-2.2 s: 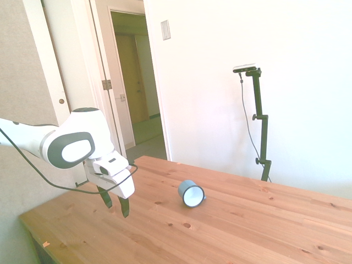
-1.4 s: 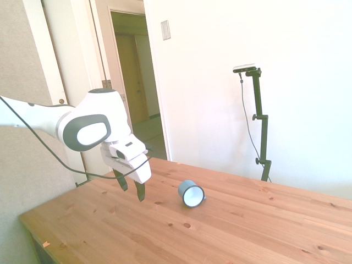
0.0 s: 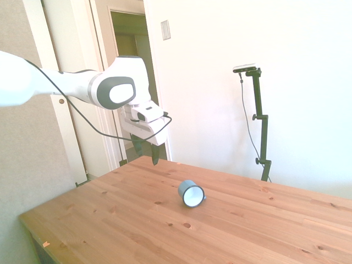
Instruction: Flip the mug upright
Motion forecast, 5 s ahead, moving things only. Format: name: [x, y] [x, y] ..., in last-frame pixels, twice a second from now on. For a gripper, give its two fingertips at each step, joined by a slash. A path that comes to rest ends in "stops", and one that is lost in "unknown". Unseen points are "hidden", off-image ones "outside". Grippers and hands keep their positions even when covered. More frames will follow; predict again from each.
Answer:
gripper: [157, 163]/[144, 155] [163, 156]/[149, 148] [185, 166]/[171, 156] [192, 162]/[178, 152] [209, 168]/[195, 157] [212, 187]/[198, 175] [210, 191]/[196, 178] [208, 194]/[192, 181] [201, 202]/[184, 187] [182, 205]/[164, 188] [171, 204]/[154, 187]

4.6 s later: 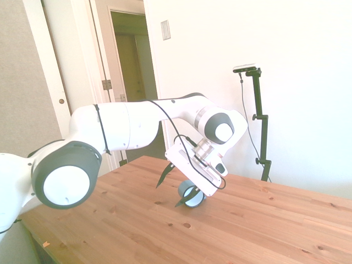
gripper: [178, 205]/[161, 188] [167, 202]/[152, 184] [178, 183]/[166, 165] [178, 181]/[167, 163] [191, 163]/[182, 146] [199, 157]/[191, 140] [204, 159]/[195, 143] [199, 170]/[191, 152] [202, 185]/[193, 166] [202, 193]/[193, 173] [201, 199]/[192, 180]

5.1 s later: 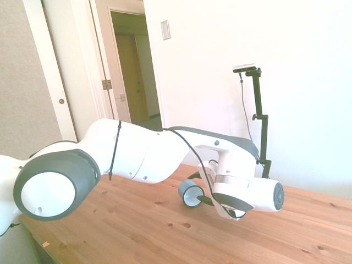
gripper: [200, 198]/[192, 180] [198, 201]/[190, 182] [190, 198]/[182, 181] [183, 195]/[174, 178] [184, 195]/[175, 178] [189, 195]/[180, 177] [191, 192]/[183, 174] [192, 193]/[185, 176] stops

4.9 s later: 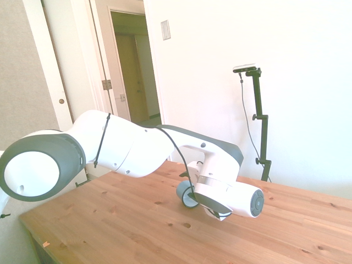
blue enamel mug: [189, 194] [189, 194] [189, 194] [191, 194] [193, 194] [194, 194] [193, 194] [194, 188] [201, 178] [210, 173] [224, 181]
gripper: [191, 195]/[183, 177] [191, 196]/[183, 178] [191, 194]/[185, 180] [193, 192]/[190, 185] [192, 187]/[192, 187] [193, 187]/[193, 187] [191, 186]/[191, 186] [190, 180]/[190, 180] [196, 168]/[196, 168] [204, 165]/[204, 165] [218, 175]/[218, 175]

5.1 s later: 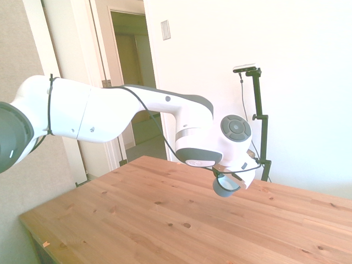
blue enamel mug: [227, 184] [231, 195] [240, 205] [236, 205] [217, 203] [218, 208] stops
gripper: [220, 178]/[220, 178] [222, 189]/[222, 189] [232, 193]/[232, 193] [231, 201]/[231, 201] [211, 198]/[211, 198] [212, 204]/[212, 204] [212, 202]/[212, 202] [215, 201]/[209, 199] [216, 198]/[205, 194] [215, 184]/[199, 178] [175, 182]/[158, 173]

